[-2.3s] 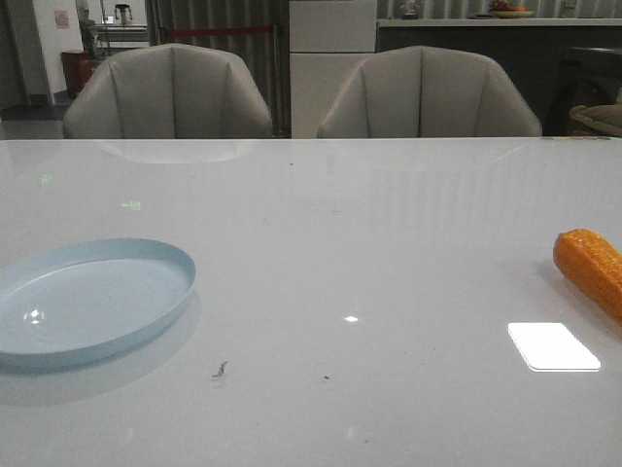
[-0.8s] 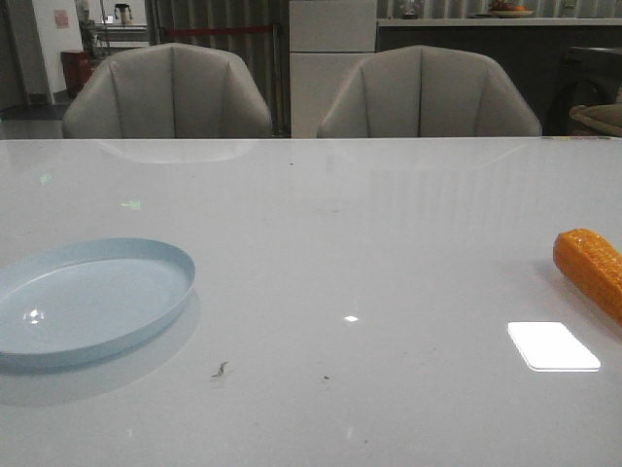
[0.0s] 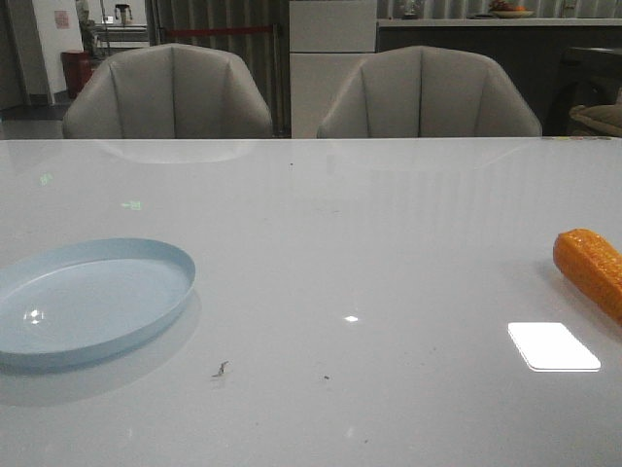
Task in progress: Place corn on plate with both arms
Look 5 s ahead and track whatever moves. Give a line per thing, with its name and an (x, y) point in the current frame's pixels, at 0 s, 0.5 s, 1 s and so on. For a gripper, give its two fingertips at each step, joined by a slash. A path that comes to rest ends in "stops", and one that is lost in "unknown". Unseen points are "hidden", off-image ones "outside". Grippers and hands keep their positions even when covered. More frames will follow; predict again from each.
light blue plate: (84, 302) (84, 302) (84, 302) (84, 302) (84, 302) (84, 302) (84, 302) (84, 299) (127, 224) (254, 180) (327, 235)
robot's left gripper: outside outside outside outside outside outside outside/(3, 286) outside (17, 230)/(29, 227) (168, 154)/(178, 149) (262, 236)/(273, 233)

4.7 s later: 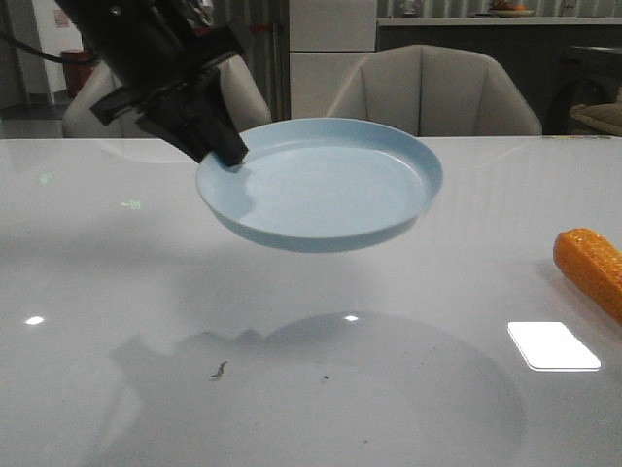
light blue plate: (319, 184) (332, 268) (340, 317) stops
orange corn cob: (606, 278) (606, 278) (606, 278) (606, 278) (606, 278) (606, 278) (606, 278) (606, 278) (606, 278) (563, 218) (431, 173)
robot's left gripper: (221, 169)/(231, 165) (262, 259)/(272, 257) (246, 267)/(280, 264) (224, 60)/(257, 53) outside outside outside outside stops
robot's right gripper: outside outside outside outside outside outside outside (579, 239)/outside (573, 295)/outside (552, 237)/(603, 234) (395, 186)/(436, 175)

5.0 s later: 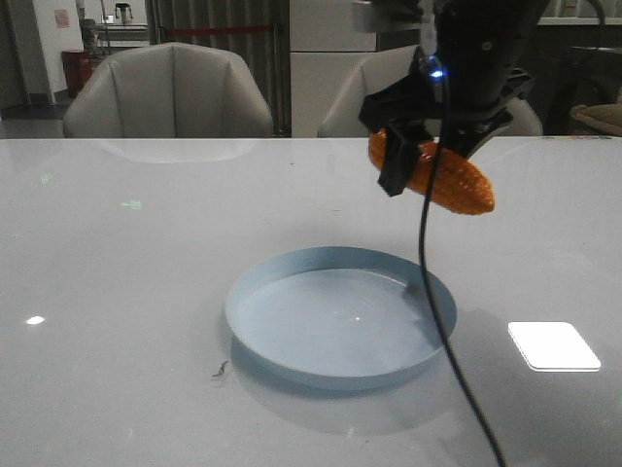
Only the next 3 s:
orange corn cob: (431, 172) (384, 278) (375, 297) stops
robot's right gripper: (396, 185)/(438, 174) (345, 297)/(386, 280) (321, 274)/(373, 255) outside outside outside outside

